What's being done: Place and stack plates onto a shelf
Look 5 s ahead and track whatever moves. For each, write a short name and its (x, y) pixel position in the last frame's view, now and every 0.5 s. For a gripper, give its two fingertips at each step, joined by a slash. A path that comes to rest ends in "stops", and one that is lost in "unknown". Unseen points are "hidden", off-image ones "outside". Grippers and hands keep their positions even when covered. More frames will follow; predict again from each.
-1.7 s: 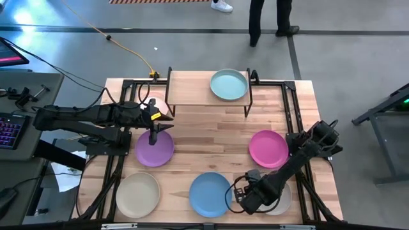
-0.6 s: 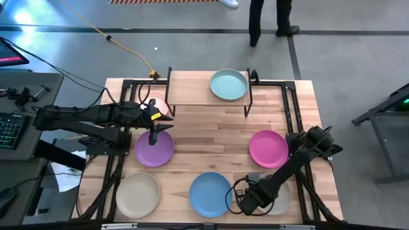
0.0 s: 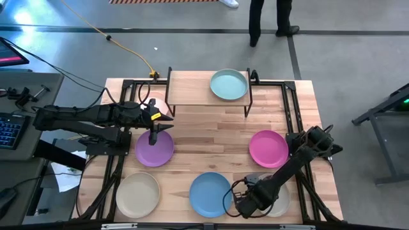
white plate: (272, 195) (268, 183) (257, 145) (250, 89) (242, 76) (234, 74) (230, 79) stops
robot's left gripper: (173, 120)/(173, 126) (174, 119)/(174, 124) (174, 119)/(174, 124) (173, 118)/(174, 122) (171, 109)/(173, 113) (168, 103)/(171, 107) stops
robot's right gripper: (252, 198)/(252, 198) (257, 186)/(257, 186) (244, 155)/(244, 155) (245, 101)/(245, 101) (243, 74)/(243, 74) (240, 84)/(240, 84) (235, 92)/(235, 92) (237, 97)/(237, 97) (233, 97)/(233, 97) (232, 96)/(232, 96) (231, 97)/(231, 94)

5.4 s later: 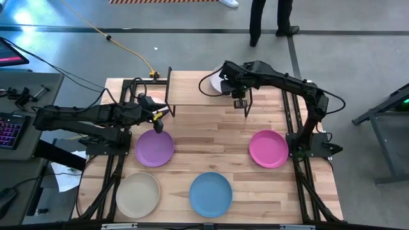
robot's left gripper: (167, 106)/(170, 110) (158, 115)/(161, 119) (148, 115)/(151, 118) (150, 116)/(153, 120) (154, 117)/(157, 120) (154, 119)/(156, 122) (155, 119)/(157, 122) (151, 120)/(154, 123) (145, 123)/(149, 125) (142, 121)/(147, 121) (142, 122)/(146, 120)
robot's right gripper: (234, 93)/(233, 89) (234, 85)/(235, 80) (235, 95)/(237, 91) (231, 109)/(233, 105) (230, 115)/(232, 110) (230, 115)/(232, 111) (230, 115)/(232, 111) (230, 115)/(232, 111) (228, 115)/(230, 110) (228, 113)/(229, 108) (227, 109)/(227, 104)

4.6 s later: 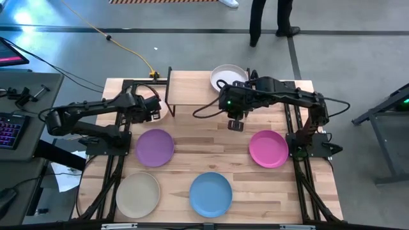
pale pink plate: (153, 109) (153, 109) (153, 109) (153, 109) (153, 109) (153, 109) (153, 110) (156, 111) (154, 107) (149, 100) (144, 89)
robot's left gripper: (141, 120)/(145, 119) (142, 121)/(146, 119) (139, 119)/(143, 117) (140, 121)/(144, 119) (139, 120)/(143, 118) (141, 122)/(144, 120) (143, 119)/(143, 119) (142, 118)/(142, 118) (139, 113)/(139, 113) (133, 108)/(133, 108) (125, 98)/(125, 98)

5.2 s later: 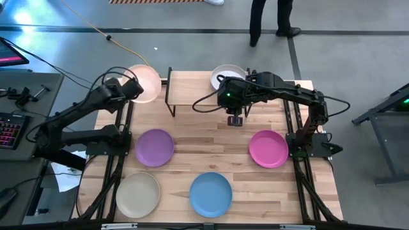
pale pink plate: (142, 84) (143, 68) (161, 65) (176, 74) (190, 83) (195, 88) (197, 91) (197, 91) (197, 91) (206, 85) (226, 70)
robot's left gripper: (123, 91)/(123, 91) (123, 73)/(123, 73) (140, 64)/(140, 64) (160, 70)/(160, 70) (174, 75)/(174, 75) (177, 78)/(177, 78) (179, 80)/(179, 80) (180, 80)/(180, 80) (179, 79)/(181, 81) (172, 74)/(175, 76) (166, 77)/(169, 79)
robot's right gripper: (225, 108)/(226, 103) (225, 108)/(226, 104) (224, 109)/(227, 103) (220, 92)/(226, 88) (214, 81)/(220, 78) (213, 81)/(219, 79) (214, 82)/(220, 80) (215, 85)/(215, 85) (215, 85)/(215, 85) (219, 82)/(219, 82) (244, 63)/(245, 63)

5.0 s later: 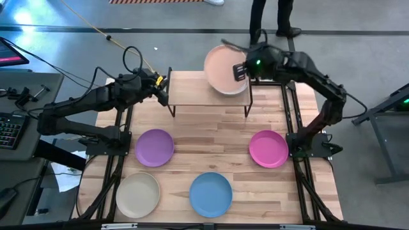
pale pink plate: (226, 70) (235, 61) (233, 64) (233, 70) (232, 73) (231, 76) (232, 77) stops
robot's right gripper: (244, 63)/(245, 63) (252, 54)/(252, 54) (246, 56)/(246, 56) (245, 61)/(245, 61) (241, 65)/(241, 65) (242, 67)/(242, 67) (241, 68)/(243, 67) (242, 70)/(245, 69) (246, 72)/(249, 71) (246, 72)/(249, 70) (247, 75)/(250, 73)

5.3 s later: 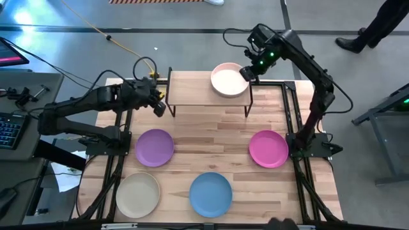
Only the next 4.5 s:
purple plate: (155, 148) (155, 148) (155, 148) (155, 148) (155, 148) (155, 148) (155, 148) (155, 146) (156, 139) (158, 128)
robot's left gripper: (161, 93)/(164, 96) (166, 117)/(168, 120) (170, 134)/(172, 137) (169, 147)/(171, 149) (169, 152)/(172, 154) (171, 153)/(174, 155) (170, 154)/(173, 156) (170, 155)/(172, 156) (169, 156)/(169, 156) (167, 146)/(167, 146)
robot's right gripper: (246, 79)/(249, 77) (236, 100)/(240, 97) (233, 116)/(236, 113) (234, 125)/(236, 121) stops

